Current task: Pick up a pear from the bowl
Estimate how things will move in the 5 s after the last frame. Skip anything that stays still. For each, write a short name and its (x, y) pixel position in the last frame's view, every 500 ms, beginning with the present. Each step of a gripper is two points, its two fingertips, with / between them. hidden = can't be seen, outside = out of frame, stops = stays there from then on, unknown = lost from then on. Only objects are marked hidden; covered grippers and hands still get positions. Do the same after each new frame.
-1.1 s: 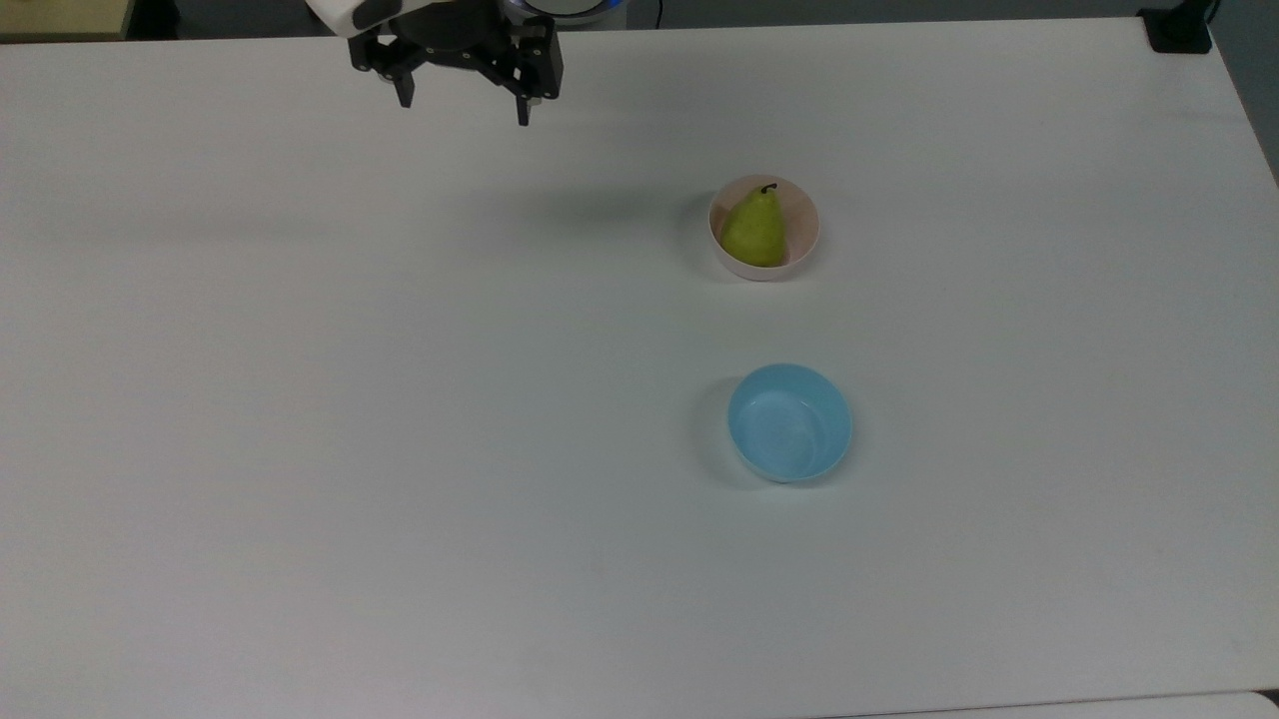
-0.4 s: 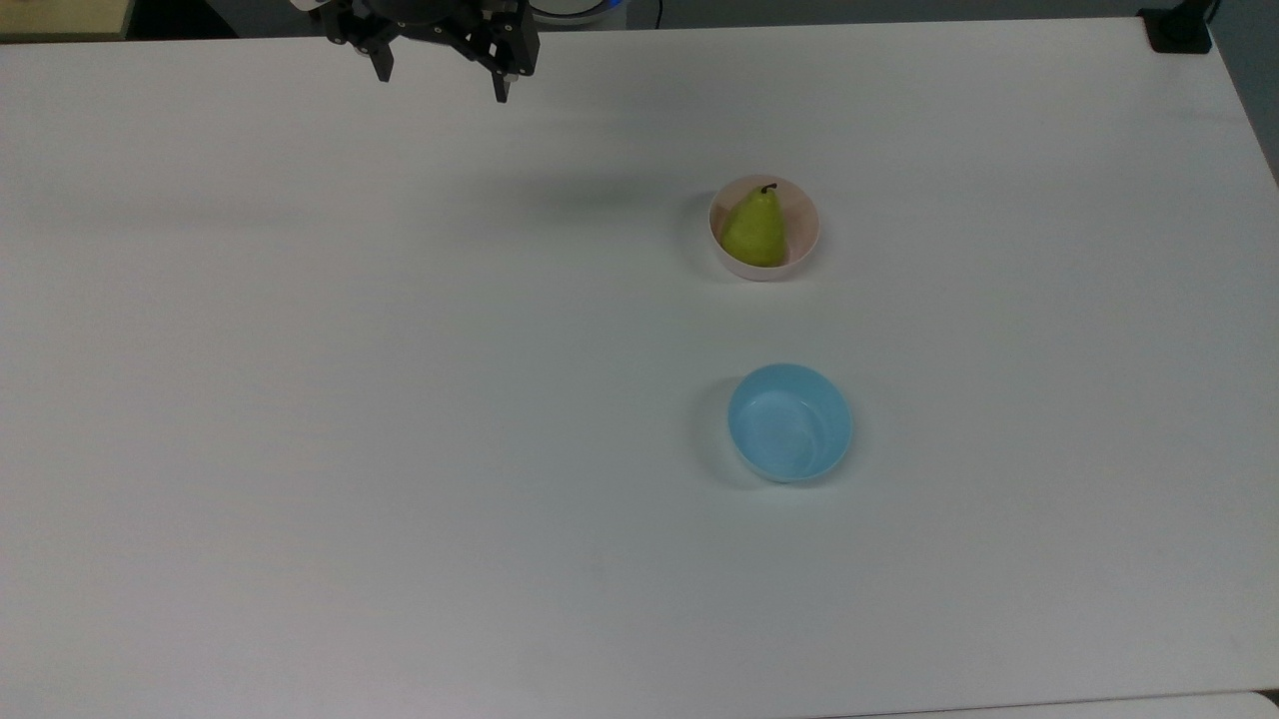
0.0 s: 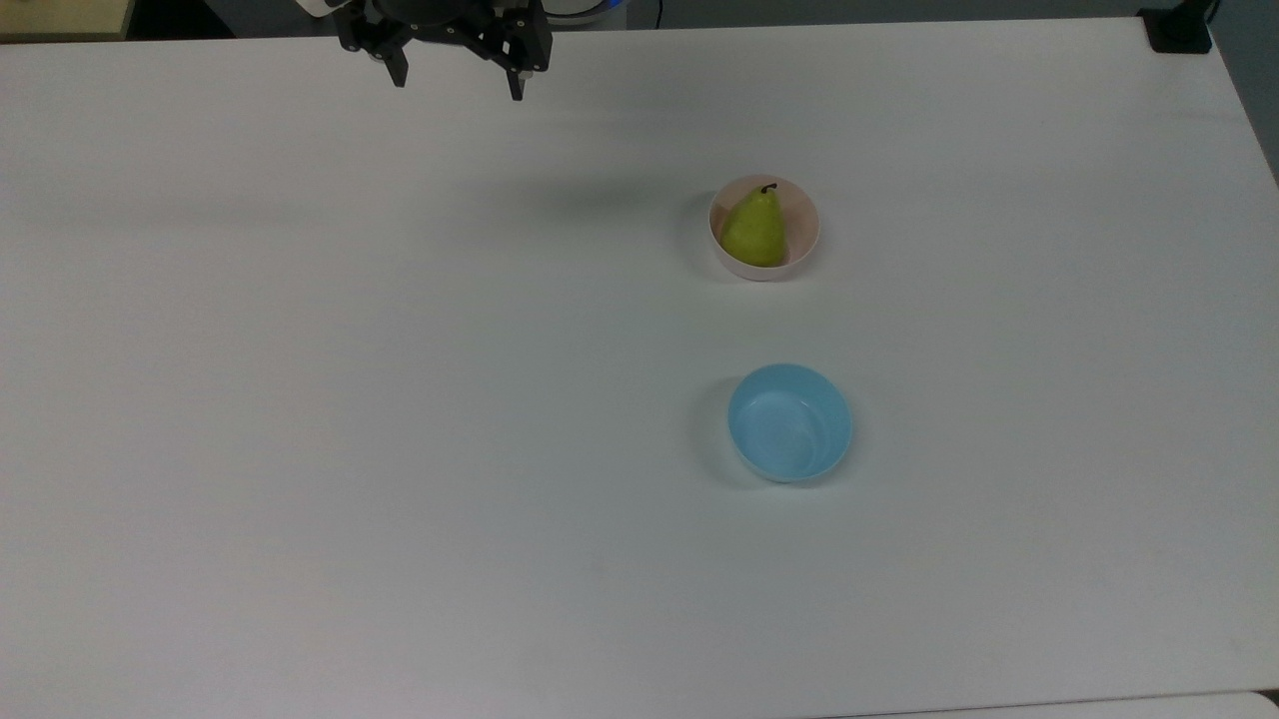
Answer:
green pear: (755, 228) (755, 228) (755, 228) (755, 228) (758, 226) (758, 224) (756, 214) (697, 202) (589, 226) (540, 268) (536, 290)
gripper: (413, 78)/(517, 89) (544, 93)/(649, 83) (682, 156)/(773, 132) (738, 205)/(816, 179) (740, 221)/(804, 198) (735, 238)/(793, 218) (736, 237)/(788, 220) (690, 200)/(751, 185) (532, 224)/(597, 215) (505, 279)/(572, 270) (491, 274)/(576, 270)

